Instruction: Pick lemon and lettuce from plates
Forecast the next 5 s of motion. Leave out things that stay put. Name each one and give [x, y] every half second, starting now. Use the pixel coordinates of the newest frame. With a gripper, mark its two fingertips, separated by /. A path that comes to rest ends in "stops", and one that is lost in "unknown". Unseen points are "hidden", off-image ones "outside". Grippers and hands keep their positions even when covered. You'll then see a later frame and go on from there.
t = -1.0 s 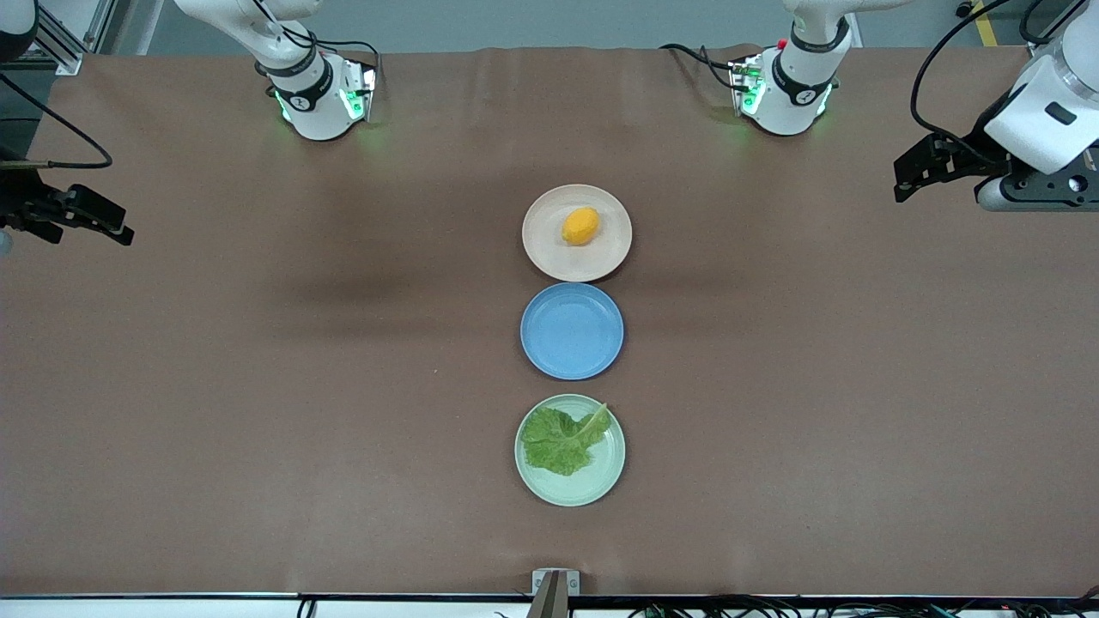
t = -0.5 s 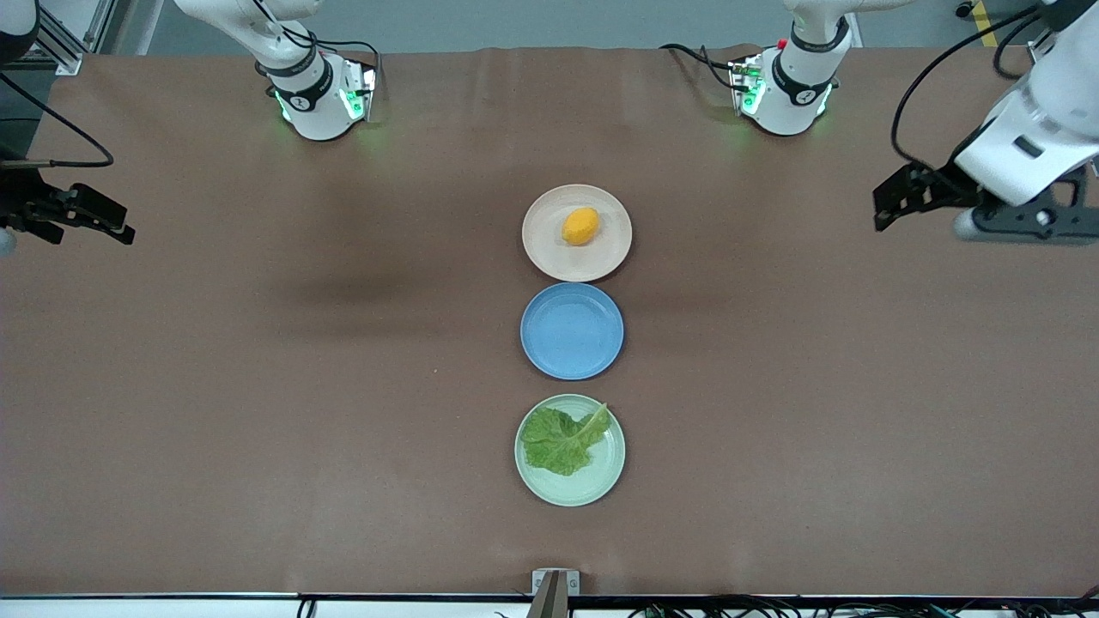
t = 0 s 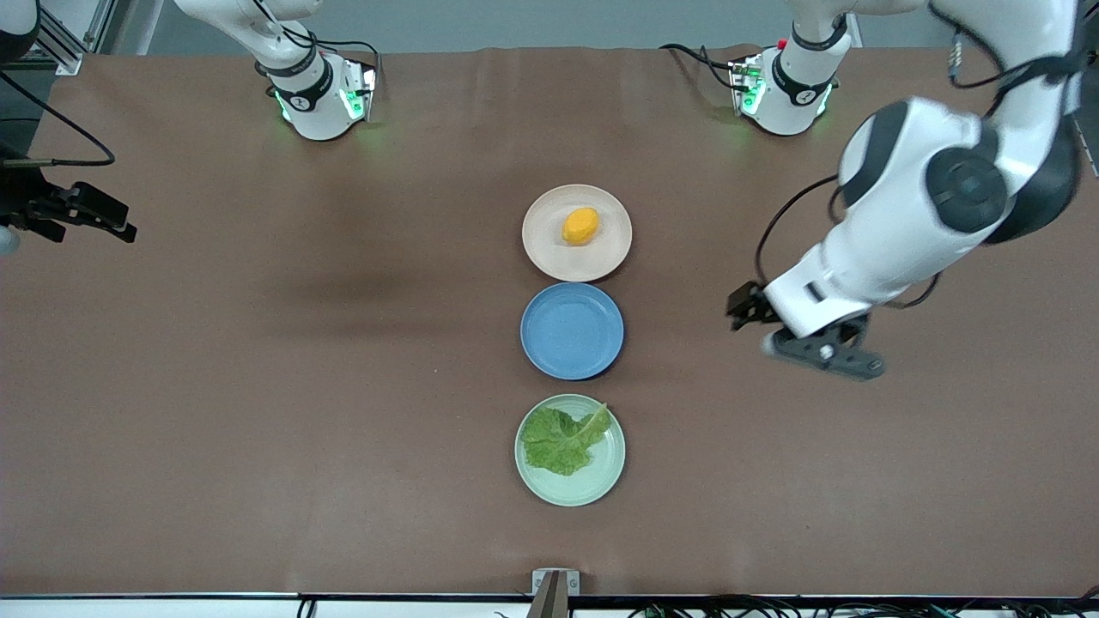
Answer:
yellow lemon: [580, 225] [580, 225] [580, 225] [580, 225] [580, 225] [580, 225] [580, 225] [580, 225] [580, 225] [580, 225] [535, 253]
green lettuce leaf: [563, 439] [563, 439] [563, 439] [563, 439] [561, 440] [573, 449] [625, 447] [715, 405] [744, 369] [739, 345] [726, 345]
robot's left gripper: [741, 322]/[802, 339] [619, 393]/[668, 415] [584, 420]/[618, 441] [580, 419]/[604, 435] [579, 422]/[596, 433] [588, 438]/[589, 439] [669, 442]/[671, 443] [774, 379]/[777, 380] [765, 341]/[767, 342] [758, 317]/[760, 318] [746, 319]/[748, 320]
robot's right gripper: [65, 236]/[131, 236] [66, 236]/[131, 236] [64, 230]/[130, 230] [99, 265]/[161, 265] [195, 275]/[250, 284] [345, 249]/[395, 267] [469, 210]/[511, 233] [538, 206]/[573, 229] [564, 217]/[595, 240] [568, 224]/[589, 239] [523, 250]/[549, 263]

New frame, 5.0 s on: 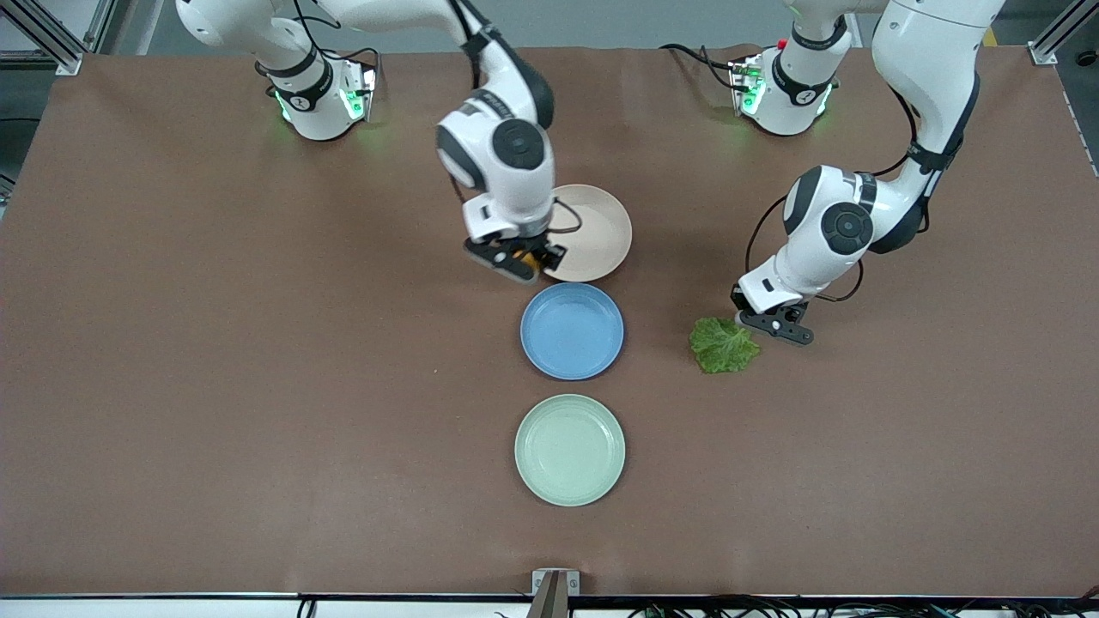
yellow lemon: [531, 256] [382, 326] [331, 340] [292, 350] stops
green lettuce leaf: [725, 345] [773, 354] stops
robot's left gripper: [747, 319]/[749, 320] [797, 330]/[799, 330] [798, 336]/[827, 343] [867, 333]/[926, 334] [979, 261]/[1055, 256] [969, 195]/[1053, 194] [989, 183]/[1067, 180] [952, 159]/[1030, 159] [926, 163]/[1003, 162] [926, 177]/[1003, 176] [925, 187]/[1002, 187]
robot's right gripper: [515, 255]/[541, 268] [362, 326]/[393, 331] [290, 344]/[320, 343] [279, 356]/[307, 354] [286, 355]/[314, 352] [262, 356]/[307, 353] [155, 341]/[212, 340] [102, 333]/[164, 333] [101, 320]/[161, 321] [84, 300]/[147, 301] [81, 268]/[146, 267]

